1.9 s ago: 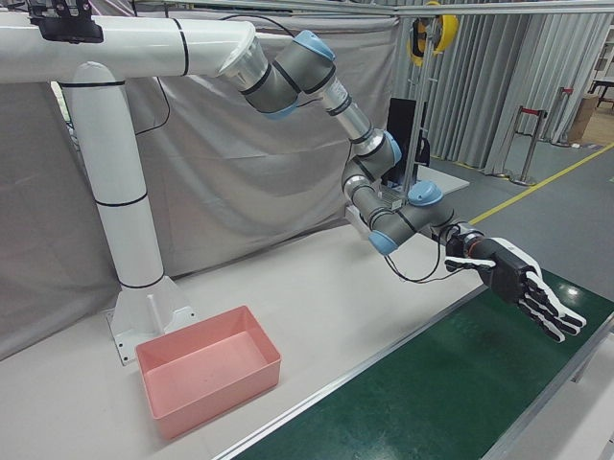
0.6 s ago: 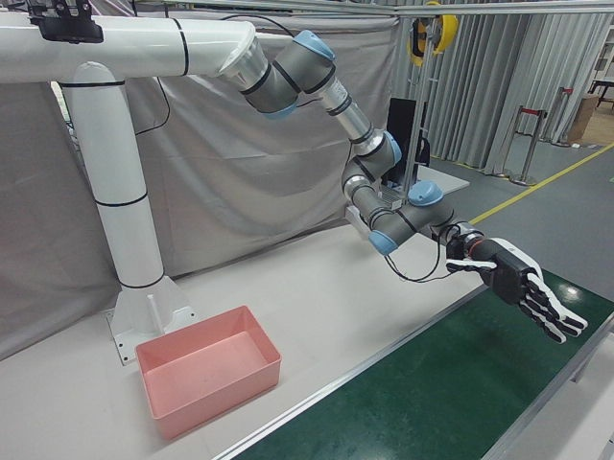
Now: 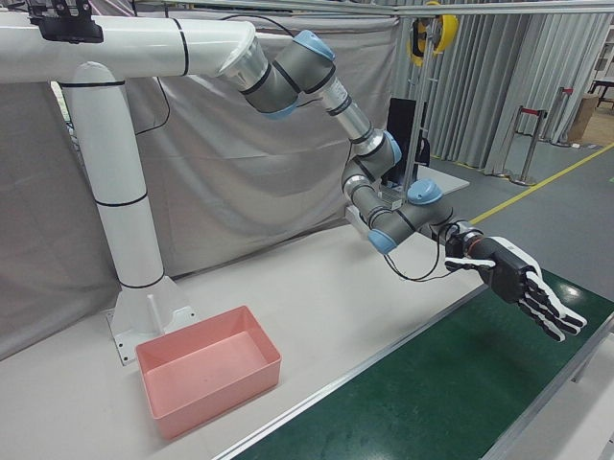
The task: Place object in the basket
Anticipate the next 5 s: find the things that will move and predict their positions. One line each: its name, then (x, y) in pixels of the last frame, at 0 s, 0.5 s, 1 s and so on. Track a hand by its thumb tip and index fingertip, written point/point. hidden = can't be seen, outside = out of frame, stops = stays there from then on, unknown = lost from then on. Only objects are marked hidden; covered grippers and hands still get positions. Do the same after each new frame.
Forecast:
five-fingered robot hand: (446, 261)/(585, 322) (442, 273)/(576, 338) (437, 285)/(566, 355) (435, 291)/(561, 363) stops

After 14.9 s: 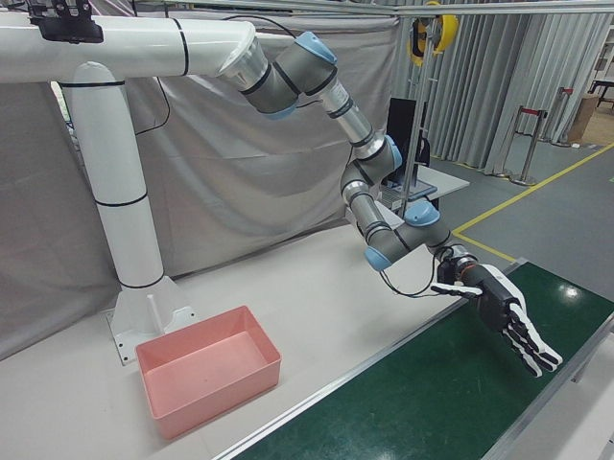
plastic drink bottle with yellow cap: hidden hidden (279, 458) (295, 457) (310, 455) (323, 451) (337, 446) (346, 440) (356, 435) (365, 429) (362, 418)
five-fingered robot hand: (432, 287)/(561, 360) (430, 287)/(561, 362) (423, 292)/(555, 373) (409, 302)/(541, 395) (394, 313)/(527, 416) (380, 328)/(511, 437) (367, 343)/(495, 458) (351, 353)/(468, 458) (335, 363)/(440, 458) (318, 374)/(411, 458) (320, 389)/(374, 442)

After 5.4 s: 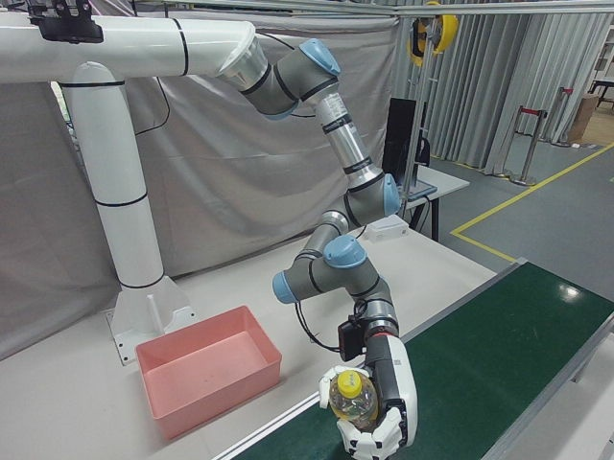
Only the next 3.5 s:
plastic drink bottle with yellow cap: (357, 407) (290, 380) (223, 352) (208, 328) (210, 314) (202, 338) (194, 362) (189, 377)
five-fingered robot hand: (323, 403)/(341, 425) (264, 363)/(269, 395) (205, 323)/(197, 365) (188, 298)/(182, 340) (189, 280)/(187, 322) (194, 265)/(184, 321) (199, 251)/(182, 320) (202, 242)/(180, 320)

